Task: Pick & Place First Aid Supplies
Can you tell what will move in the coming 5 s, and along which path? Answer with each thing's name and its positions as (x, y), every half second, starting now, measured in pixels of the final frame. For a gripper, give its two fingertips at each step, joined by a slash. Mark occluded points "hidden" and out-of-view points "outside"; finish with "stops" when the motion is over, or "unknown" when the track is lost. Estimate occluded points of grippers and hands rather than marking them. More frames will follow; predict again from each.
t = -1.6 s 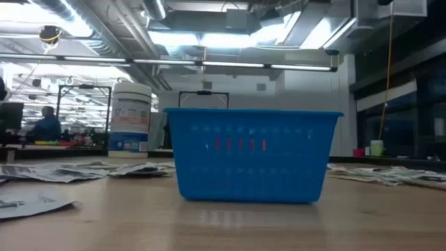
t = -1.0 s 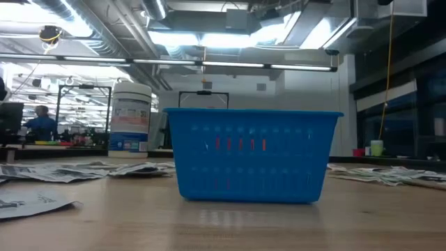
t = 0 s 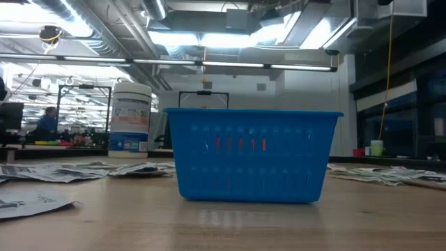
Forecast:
robot's right gripper: outside outside outside outside outside outside outside outside outside/(413, 5) (392, 84)/(369, 97) (360, 129)/(357, 126)

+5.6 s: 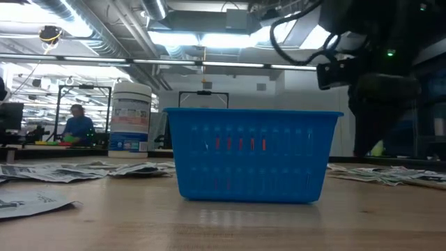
green and white first aid packet: (373, 173) (373, 173) (372, 173) (370, 173) (367, 173) (359, 163) (350, 144) (323, 106) (281, 72) (261, 68) hidden
robot's right gripper: (358, 166)/(357, 164) (354, 173)/(356, 174) (354, 179)/(358, 185) (353, 181)/(357, 189) (354, 185)/(355, 187) (352, 176)/(352, 177) (340, 138)/(340, 138) (319, 94)/(319, 94) (280, 62)/(280, 62) (252, 66)/(252, 66) (239, 79)/(239, 79)

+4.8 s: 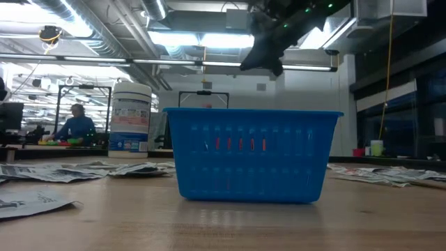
small white first aid packet: (333, 167) (333, 167) (333, 167) (333, 167) (333, 167) (333, 167) (331, 165) (326, 156) (315, 134) (294, 107) (270, 76)
robot's right gripper: (241, 74)/(241, 74) (248, 81)/(249, 84) (274, 93)/(279, 102) (306, 119)/(312, 125) (325, 146)/(337, 150) (323, 167)/(336, 171) (323, 177)/(335, 180) (327, 178)/(329, 179) (313, 162)/(314, 162) (276, 115)/(276, 115) (258, 79)/(258, 79)

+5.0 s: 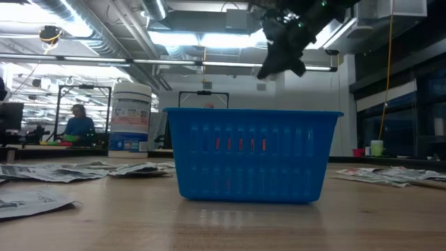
small white first aid packet: (270, 76) (256, 53) hidden hidden hidden hidden hidden hidden hidden hidden hidden
robot's right gripper: (258, 79)/(258, 79) (248, 58)/(248, 58) (238, 41)/(238, 42) (230, 89)/(230, 89) (234, 132)/(234, 133) (233, 122)/(234, 126) (274, 86)/(275, 94) (332, 100)/(335, 108) (360, 148)/(367, 150) (365, 173)/(375, 174) (361, 178)/(372, 181)

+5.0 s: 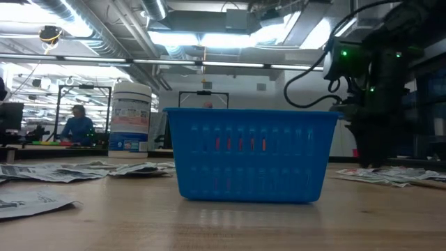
white packet with red print: (359, 172) (357, 172) (354, 172) (354, 172) (353, 172) (351, 172) (347, 172) stops
robot's right gripper: (361, 178)/(372, 181) (343, 176)/(353, 181) (332, 161)/(340, 165) (345, 173)/(355, 176) (355, 177)/(368, 181) (345, 179)/(358, 183) (323, 170)/(334, 176) (325, 177)/(336, 183) (328, 183)/(333, 185) (327, 180)/(327, 180) (316, 163)/(316, 163)

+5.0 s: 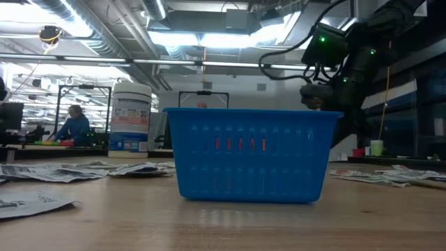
robot's right gripper: (316, 163)/(316, 163) (335, 174)/(335, 174) (333, 173)/(333, 173) (330, 172)/(334, 173) (332, 176)/(337, 177) (331, 178)/(332, 178) (314, 158)/(314, 158) (332, 174)/(333, 174) stops

